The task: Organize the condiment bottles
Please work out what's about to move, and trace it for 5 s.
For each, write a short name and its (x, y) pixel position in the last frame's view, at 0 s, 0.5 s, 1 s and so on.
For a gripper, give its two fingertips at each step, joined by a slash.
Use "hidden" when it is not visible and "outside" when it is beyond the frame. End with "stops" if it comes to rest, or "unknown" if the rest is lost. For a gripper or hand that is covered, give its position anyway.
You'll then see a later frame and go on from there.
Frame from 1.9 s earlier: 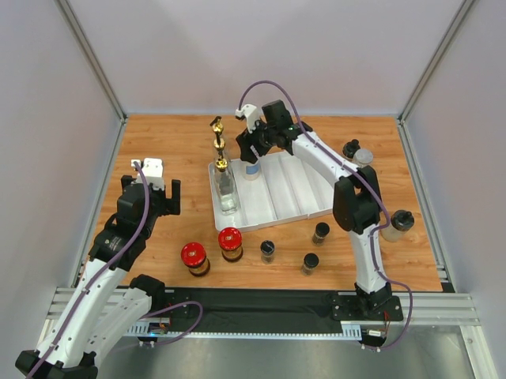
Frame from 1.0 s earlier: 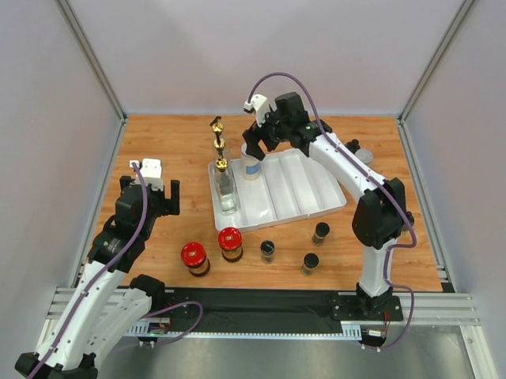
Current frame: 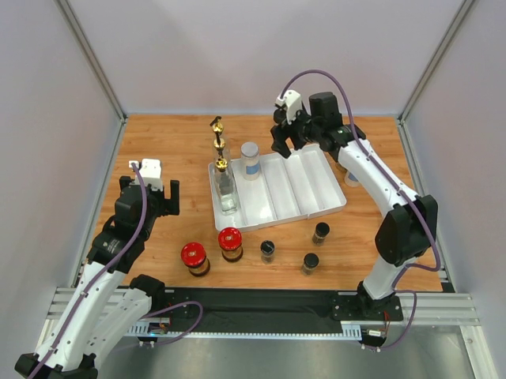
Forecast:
spice jar with black knob cap: (348, 156) (348, 156) (348, 156) (348, 156) (348, 156) (348, 156) (348, 156) (347, 154) (341, 139) (310, 136) (281, 148)
robot's right gripper: (274, 147)/(290, 130) (291, 138)/(309, 123) (300, 135)/(320, 122) (328, 137)/(350, 127) (351, 145)/(374, 138) (346, 151)/(367, 146) (345, 151)/(363, 146) (346, 152)/(359, 148) (341, 136)/(356, 130) (305, 136)/(318, 128) (279, 149)/(289, 140)

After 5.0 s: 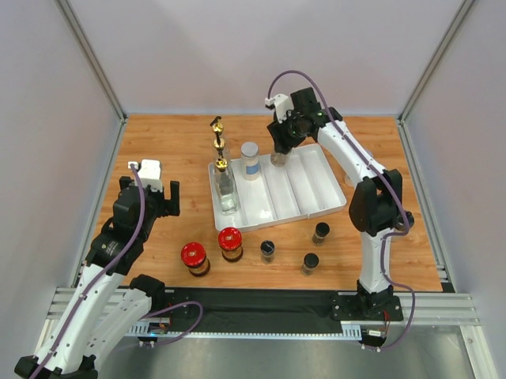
spice jar with black knob cap: (279, 149) (273, 155) (273, 161) (274, 162) (274, 162) (274, 162) (274, 162) (274, 162) (274, 162) hidden hidden
silver-lidded jar with blue label: (359, 167) (359, 167) (359, 167) (359, 167) (359, 167) (359, 167) (359, 167) (359, 167) (359, 167) (326, 166) (281, 169)
robot's right gripper: (279, 149)/(289, 140) (271, 156)/(281, 147) (271, 161)/(281, 151) (269, 160)/(283, 147) (274, 151)/(290, 137) (328, 152)/(348, 141) (361, 152)/(383, 146) (354, 157)/(373, 154) (355, 157)/(370, 155) (330, 144)/(344, 137) (275, 160)/(285, 148)

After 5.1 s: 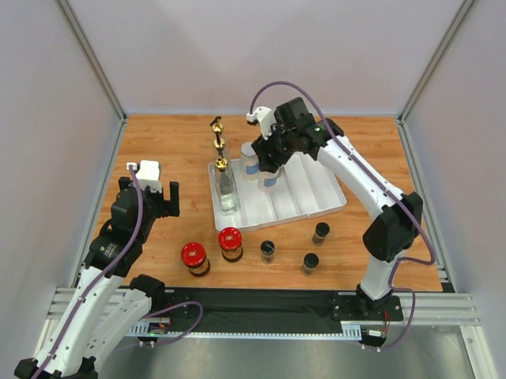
silver-lidded jar with blue label: (269, 170) (258, 182) stops
glass jar with black spout lid: hidden (281, 123) (281, 123) (281, 123) hidden (281, 123) (281, 123) (280, 123) (283, 121) (298, 120) (304, 139)
robot's right gripper: (262, 167)/(272, 155) (251, 178)/(259, 166) (249, 178)/(259, 165) (249, 172)/(261, 156) (265, 150)/(280, 134) (278, 122)/(297, 110) (276, 123)/(296, 112) (274, 122)/(293, 113) (276, 121)/(288, 115) (300, 106)/(314, 100) (300, 138)/(312, 130)

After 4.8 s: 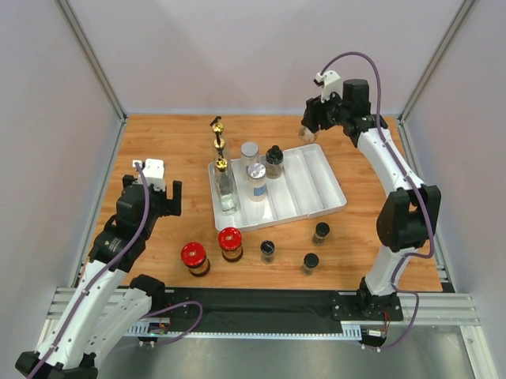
glass jar with black spout lid: (310, 126) (291, 165) (280, 177) (280, 178) (280, 178) (279, 178) (279, 178) (279, 178) (279, 178) hidden hidden
robot's left gripper: (146, 189)/(177, 193) (145, 189)/(177, 192) (145, 189)/(176, 192) (145, 189)/(176, 192) (145, 189)/(176, 192) (145, 189)/(176, 192) (142, 189)/(174, 192) (151, 181)/(182, 187) (197, 182)/(220, 196) (256, 190)/(276, 212) (319, 193)/(336, 213)
robot's right gripper: (305, 121)/(319, 113) (286, 160)/(297, 151) (274, 173)/(285, 163) (274, 177)/(285, 168) (270, 176)/(282, 166) (269, 177)/(286, 164) (285, 174)/(303, 153) (327, 168)/(352, 151) (337, 167)/(364, 154) (349, 155)/(379, 148) (353, 132)/(385, 126)

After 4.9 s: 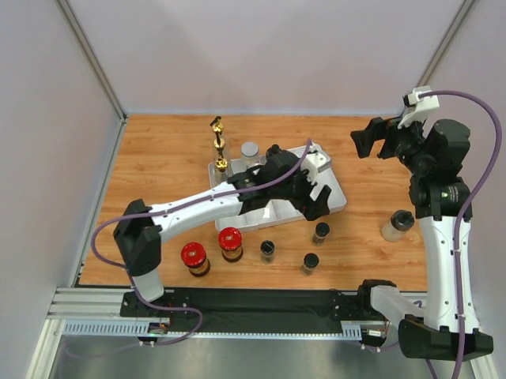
black-lidded jar of pale powder: (398, 226) (398, 226) (398, 226) (398, 226) (398, 226) (398, 226) (398, 226) (398, 226) (398, 225) (399, 224) (380, 192)
robot's left gripper: (312, 192)/(329, 212) (362, 203)/(375, 223) (379, 209)/(392, 229) (384, 208)/(397, 228) (373, 216)/(386, 235) (365, 205)/(379, 227) (332, 172)/(349, 198) (235, 128)/(262, 153) (170, 150)/(202, 164) (159, 177)/(190, 188) (152, 187)/(183, 196)
robot's right gripper: (353, 132)/(385, 125) (352, 138)/(383, 131) (346, 148)/(375, 141) (342, 152)/(370, 144) (344, 152)/(371, 143) (392, 123)/(424, 122) (401, 161)/(433, 159) (389, 203)/(417, 199) (388, 219)/(413, 214) (391, 224)/(410, 219) (386, 190)/(405, 182)

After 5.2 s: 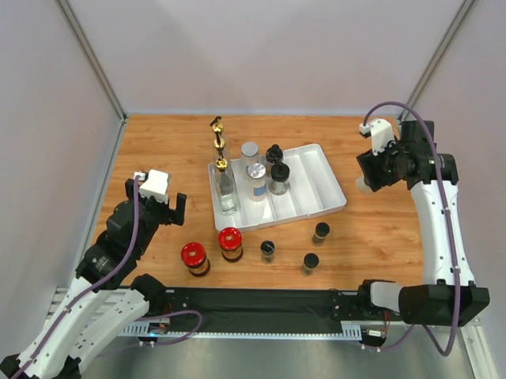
black-lidded jar of pale powder: (371, 177) (319, 172) (305, 178) (294, 184) (286, 189) (285, 194) (285, 200) stops
robot's left gripper: (152, 188)/(184, 196) (151, 190)/(183, 197) (151, 190)/(182, 197) (150, 190)/(182, 198) (150, 190)/(182, 198) (150, 190)/(182, 198) (150, 190)/(182, 198) (150, 190)/(181, 198) (150, 191)/(182, 198) (160, 191)/(190, 201) (196, 205)/(219, 217)
robot's right gripper: (367, 181)/(385, 170) (318, 176)/(331, 160) (297, 185)/(307, 168) (289, 189)/(299, 172) (284, 195)/(292, 179) (280, 198)/(288, 182) (280, 204)/(288, 188) (278, 206)/(288, 185) (283, 202)/(295, 177) (319, 191)/(340, 170) (326, 190)/(351, 175)

